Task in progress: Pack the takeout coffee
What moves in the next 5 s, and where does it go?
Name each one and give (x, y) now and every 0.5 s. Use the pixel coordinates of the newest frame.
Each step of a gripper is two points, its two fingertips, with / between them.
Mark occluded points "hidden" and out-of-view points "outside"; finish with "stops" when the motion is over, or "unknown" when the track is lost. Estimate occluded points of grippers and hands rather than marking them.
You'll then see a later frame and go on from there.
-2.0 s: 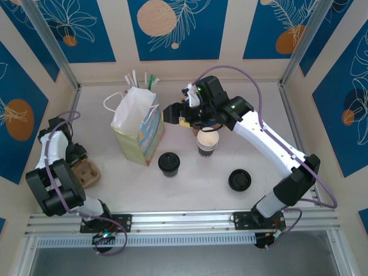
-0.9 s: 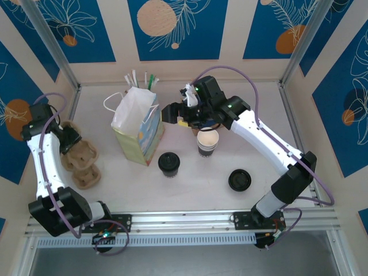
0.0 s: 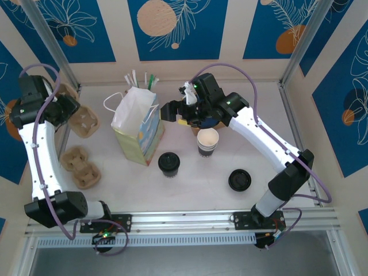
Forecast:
brown cardboard cup carrier: (76, 110) (91, 98) (103, 97) (115, 96) (125, 95) (129, 96) (130, 97) (130, 100) (131, 105) (131, 109) (132, 114)
robot's left gripper: (70, 113)/(76, 107) (85, 100)/(91, 95) (105, 96)/(111, 92) (117, 97)/(124, 95) (121, 95)/(128, 94) (125, 95)/(133, 96) (125, 94)/(132, 94) (126, 98)/(134, 99) (127, 101)/(135, 103) (129, 108)/(136, 110) (130, 114)/(137, 116)
robot's right gripper: (161, 118)/(179, 122) (160, 119)/(177, 123) (159, 121)/(176, 124) (159, 121)/(177, 125) (160, 122)/(178, 125) (161, 123)/(179, 127) (161, 124)/(179, 127) (163, 124)/(181, 128) stops

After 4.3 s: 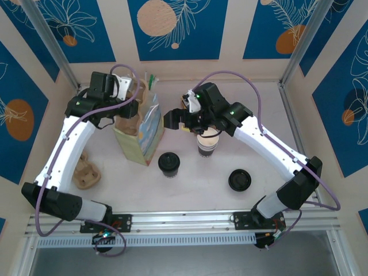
brown cardboard cup carrier: (131, 108) (132, 112) (132, 117) (133, 121) (133, 123) (134, 125) (134, 127) stops
green and blue paper bag: (138, 128) (137, 129) (136, 131) (135, 133) stops
robot's left gripper: (129, 105)/(136, 107) (129, 111)/(136, 113) (131, 119)/(138, 120) (130, 123)/(137, 124) (130, 126)/(137, 127) (132, 129)/(139, 131) (132, 130)/(140, 132) (130, 129)/(142, 132) (129, 127)/(142, 129) stops

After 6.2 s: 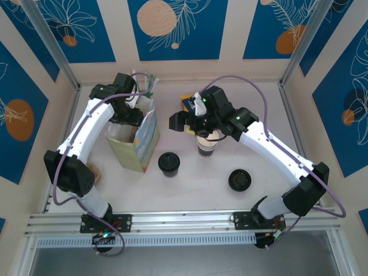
robot's left gripper: (129, 122)/(138, 123) (131, 122)/(136, 122) (132, 119)/(135, 119) (134, 116)/(137, 116) (138, 120)/(139, 120) (138, 117)/(138, 117) (138, 116)/(138, 116) stops

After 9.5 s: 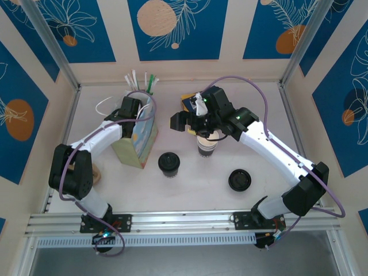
robot's left gripper: (141, 122)/(141, 122) (141, 122)/(141, 122) (141, 122)/(141, 122) (141, 122)/(141, 122) (142, 120)/(142, 120) (142, 119)/(142, 119) (140, 118)/(141, 117) (134, 110)/(139, 110) (130, 110)/(135, 110) (125, 109)/(132, 109) (118, 110)/(132, 109)

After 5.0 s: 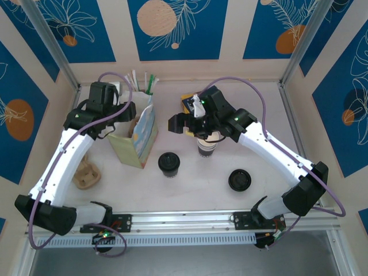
robot's left gripper: (118, 110)/(132, 109) (114, 109)/(132, 108) (108, 109)/(131, 108) (105, 112)/(130, 110) (104, 118)/(129, 118) (103, 123)/(128, 121) (102, 125)/(127, 123) (89, 127)/(112, 125) (97, 125)/(110, 124) (109, 128)/(113, 127) (115, 130)/(116, 129)
robot's right gripper: (169, 128)/(186, 132) (168, 129)/(185, 133) (167, 130)/(185, 134) (165, 129)/(183, 132) (155, 123)/(173, 125) (150, 124)/(170, 125) (151, 123)/(171, 124) (153, 121)/(172, 122) (155, 124)/(174, 125) (159, 125)/(178, 126) (160, 124)/(178, 126)

